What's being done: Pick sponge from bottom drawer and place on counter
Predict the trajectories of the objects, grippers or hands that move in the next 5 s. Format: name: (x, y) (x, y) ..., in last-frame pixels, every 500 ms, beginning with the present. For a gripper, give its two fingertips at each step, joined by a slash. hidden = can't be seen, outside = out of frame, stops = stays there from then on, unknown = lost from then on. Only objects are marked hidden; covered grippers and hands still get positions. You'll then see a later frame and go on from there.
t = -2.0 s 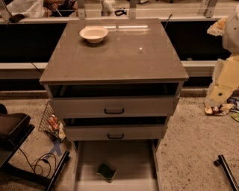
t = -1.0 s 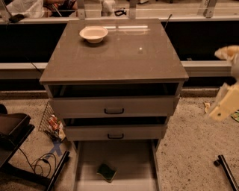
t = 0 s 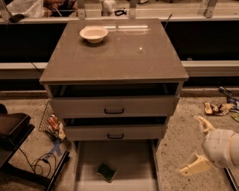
robot gripper: (196, 117)/(179, 172) (190, 126)/(170, 181) (182, 133)/(162, 185) (174, 137)/(155, 185) (165, 143)/(150, 186) (162, 150)/(149, 190) (160, 153)/(149, 190) (149, 151)/(139, 190) (138, 152)/(128, 187) (130, 153)/(121, 186) (125, 153)/(117, 186)

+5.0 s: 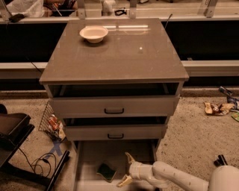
green and yellow sponge: (107, 173) (107, 173) (107, 173) (106, 173) (106, 173) (105, 173) (105, 173) (109, 171) (117, 168) (126, 163) (132, 159)
robot gripper: (125, 153)/(117, 186) (117, 154)/(110, 187) (114, 156)/(107, 189) (111, 160)/(104, 189) (108, 164)/(103, 184) (106, 167)/(103, 180) (106, 166)/(102, 179) (109, 165)/(107, 178) (118, 161)/(115, 175) (127, 155)/(125, 169) (133, 151)/(131, 166)

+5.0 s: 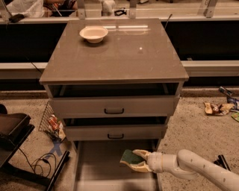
green and yellow sponge: (132, 159) (139, 155) (150, 144) (161, 131) (166, 120) (171, 110) (175, 100) (182, 80) (176, 62) (166, 55) (168, 48)
robot gripper: (133, 151)/(131, 166) (139, 148)/(137, 162) (152, 137)/(148, 151) (164, 123)/(159, 138) (170, 112)/(164, 127) (176, 102)/(169, 117) (180, 92)/(172, 107) (185, 70)/(181, 84) (181, 52)/(175, 63) (170, 46)/(165, 55) (172, 40)/(167, 49)

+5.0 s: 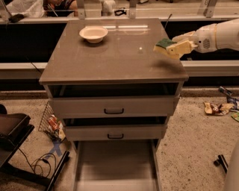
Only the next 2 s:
green and yellow sponge: (168, 48) (158, 48) (148, 45) (146, 46) (145, 48)
robot gripper: (172, 40)/(167, 49) (162, 39)/(156, 48) (152, 37)/(145, 44) (150, 38)/(143, 46) (148, 39)/(140, 47)

